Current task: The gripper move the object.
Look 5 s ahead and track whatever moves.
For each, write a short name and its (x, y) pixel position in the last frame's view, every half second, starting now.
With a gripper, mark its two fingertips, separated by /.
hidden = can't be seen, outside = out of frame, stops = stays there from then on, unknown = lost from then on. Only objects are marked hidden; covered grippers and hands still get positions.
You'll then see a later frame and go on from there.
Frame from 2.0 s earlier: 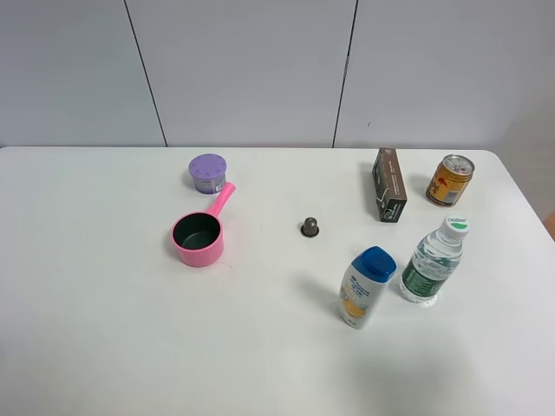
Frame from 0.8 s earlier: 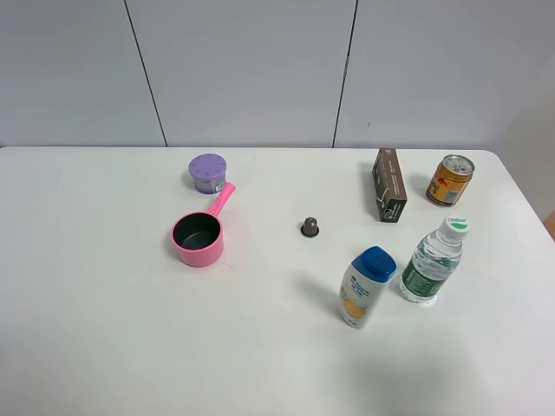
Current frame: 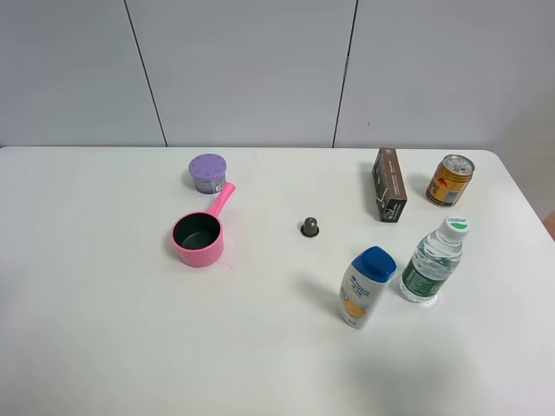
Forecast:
black robot gripper: outside (45, 140)/(49, 124) (154, 132)/(158, 115) (234, 141)/(239, 116) (286, 170)/(294, 144) (300, 202)/(309, 178) (311, 223)/(322, 200) (317, 229)/(330, 209) (320, 245)/(335, 226) (320, 254)/(337, 236) (319, 252)/(333, 238)

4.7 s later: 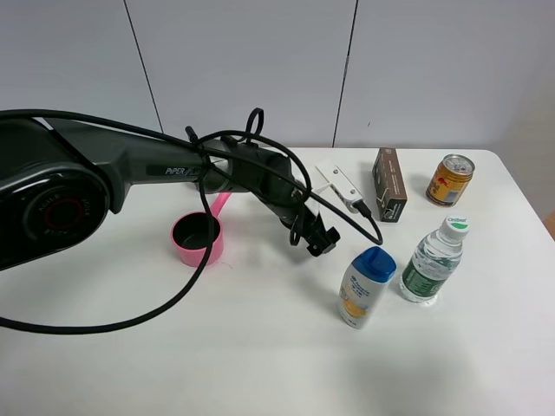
black robot gripper: (318, 254)/(335, 236) (320, 251)/(331, 239) (322, 248)/(328, 242) (322, 241)/(328, 235) (314, 217)/(321, 211) (238, 198)/(247, 190) (213, 221)/(221, 213) (203, 236)/(210, 228) (199, 241)/(208, 230) (194, 239)/(207, 218) (161, 197)/(167, 174)

